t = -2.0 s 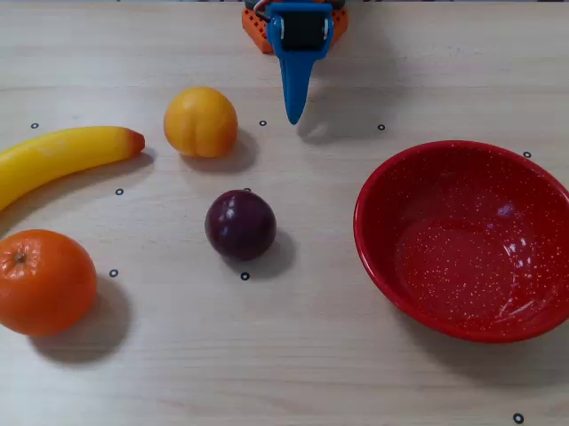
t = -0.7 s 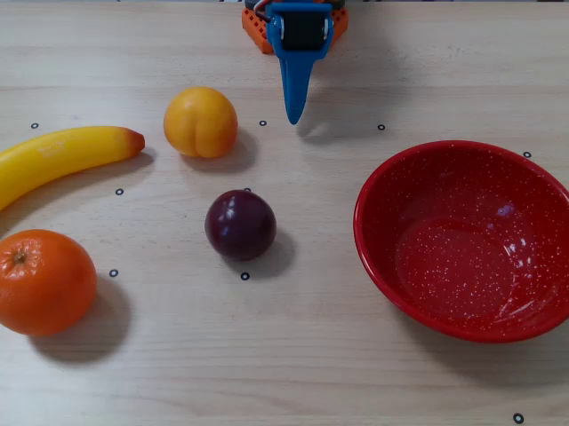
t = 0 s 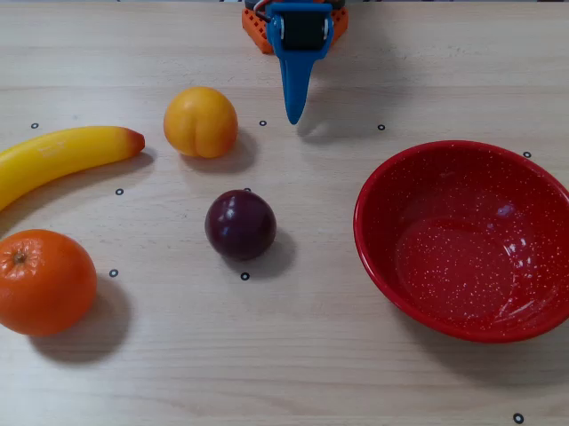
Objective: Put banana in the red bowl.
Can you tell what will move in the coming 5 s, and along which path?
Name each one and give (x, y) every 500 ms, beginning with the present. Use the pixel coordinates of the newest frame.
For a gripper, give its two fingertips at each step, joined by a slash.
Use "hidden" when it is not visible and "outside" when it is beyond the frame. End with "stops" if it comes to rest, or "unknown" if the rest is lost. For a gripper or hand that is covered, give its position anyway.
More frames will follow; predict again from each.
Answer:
blue robot gripper: (293, 123)/(293, 119) (294, 123)/(293, 119) (294, 123)/(293, 120) (293, 120)/(291, 117) (286, 102)/(283, 98) (276, 74)/(274, 70) (220, 65)/(221, 60) (111, 73)/(114, 59) (44, 81)/(41, 54) (32, 106)/(20, 64) (39, 142)/(18, 85)

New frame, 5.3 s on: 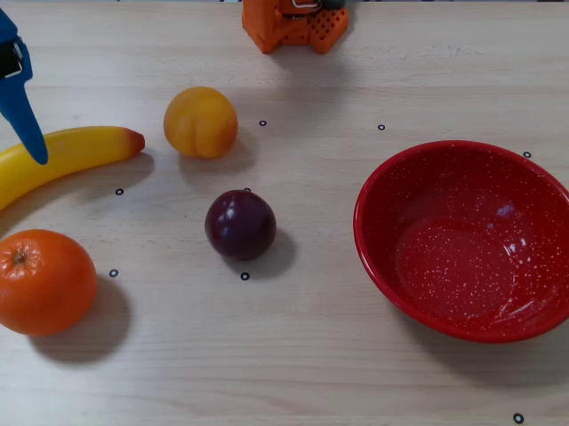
yellow banana: (50, 162) (50, 162) (50, 162) (49, 162) (46, 159) (49, 155) (52, 143) (41, 116) (38, 43) (89, 44) (257, 50)
blue robot gripper: (44, 163)/(18, 99) (60, 177)/(27, 112) (68, 189)/(31, 126) (61, 193)/(29, 133) (56, 192)/(29, 139) (63, 186)/(36, 141) (72, 174)/(42, 130) (65, 146)/(41, 102) (60, 81)/(38, 30) (123, 84)/(84, 28) (294, 84)/(230, 31)

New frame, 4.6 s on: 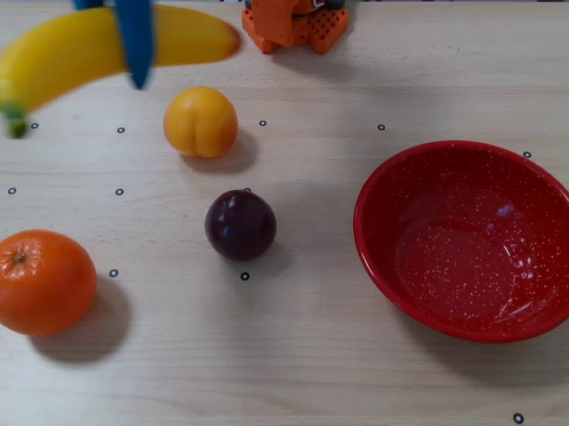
yellow banana: (102, 49) (296, 50) (378, 59) (479, 94) (450, 170) (451, 199) (470, 209) (480, 215) (479, 213) stops
blue robot gripper: (140, 89)/(96, 32) (333, 83)/(263, 30) (405, 99)/(353, 44) (502, 130)/(454, 76) (470, 193)/(437, 139) (469, 211)/(422, 167) (449, 206)/(418, 177) (418, 186)/(401, 169) (373, 142)/(363, 132) (328, 99)/(325, 96) (308, 100)/(304, 98)

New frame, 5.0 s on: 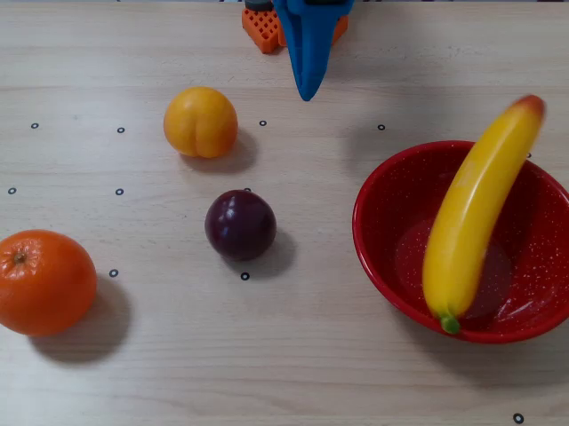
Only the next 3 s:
blue robot gripper: (308, 100)/(304, 98) (303, 118)/(300, 115) (305, 124)/(302, 121) stops

